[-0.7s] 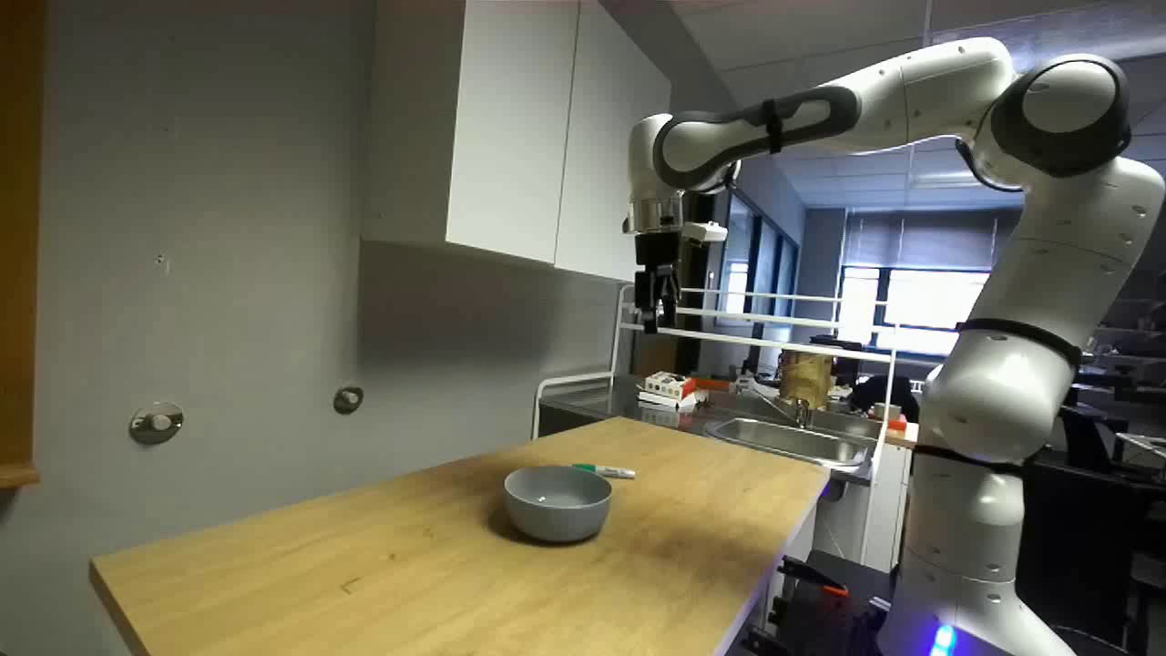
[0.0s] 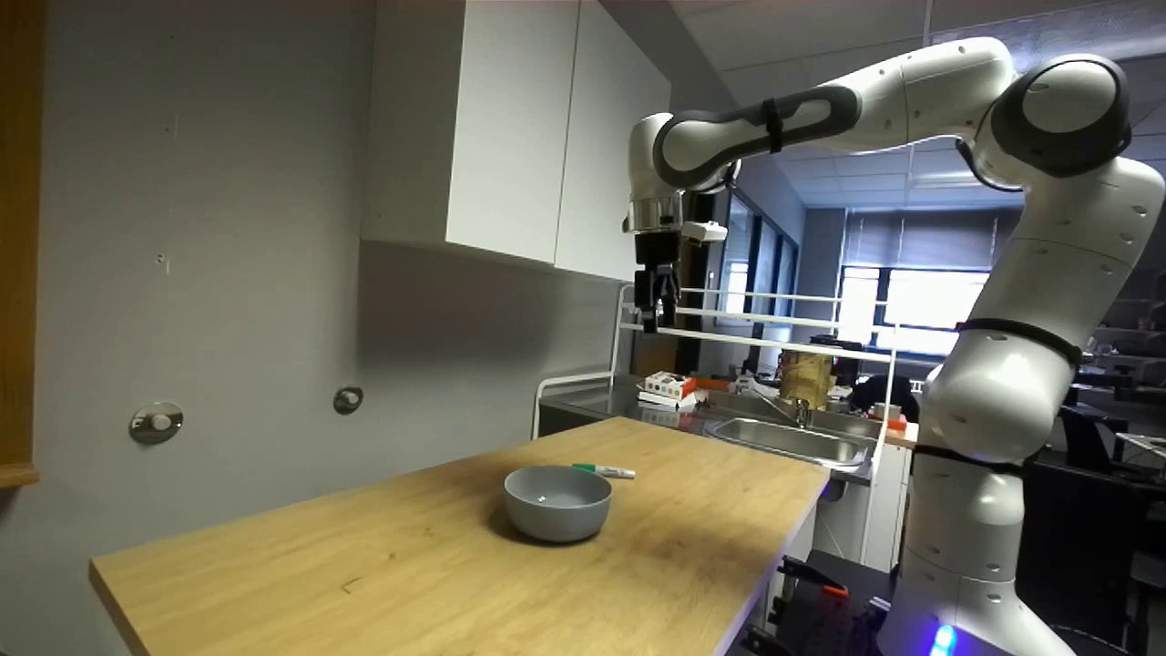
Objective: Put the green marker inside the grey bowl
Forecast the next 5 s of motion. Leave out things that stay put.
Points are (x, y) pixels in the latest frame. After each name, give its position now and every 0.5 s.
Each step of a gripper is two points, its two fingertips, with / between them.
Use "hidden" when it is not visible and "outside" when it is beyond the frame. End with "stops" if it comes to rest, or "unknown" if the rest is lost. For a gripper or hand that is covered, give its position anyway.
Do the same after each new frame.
green marker: (605, 470) (605, 470) (605, 470) (605, 470) (605, 470) (605, 470) (605, 470) (605, 470) (605, 470) (603, 459) (593, 424)
gripper: (668, 324)/(649, 330) (668, 324)/(649, 330) (666, 330)/(646, 337) (658, 356)/(641, 360) (649, 384)/(635, 384) (630, 406)/(611, 405) (628, 437)/(607, 439) (632, 468)/(615, 473) (633, 473)/(623, 479) (627, 469)/(624, 470) (616, 428)/(612, 430)

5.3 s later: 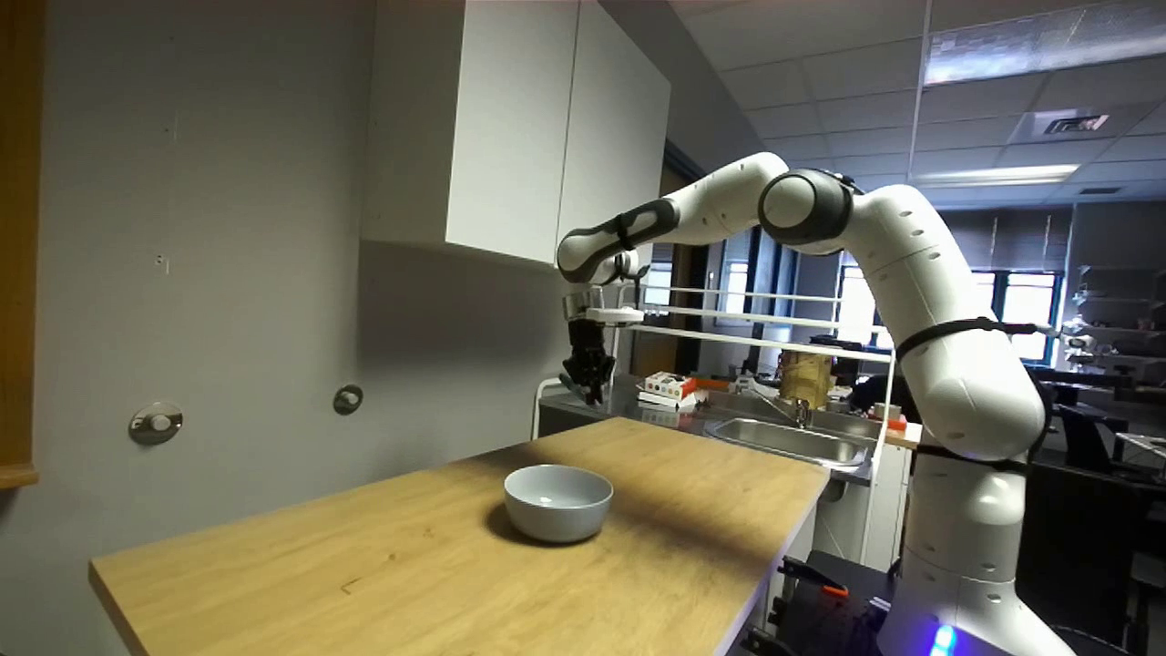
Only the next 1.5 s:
green marker: (581, 390) (565, 416) (562, 464) (570, 492)
gripper: (597, 401)/(591, 402) (573, 422)/(566, 423) (564, 475)/(555, 476) (590, 512)/(562, 521)

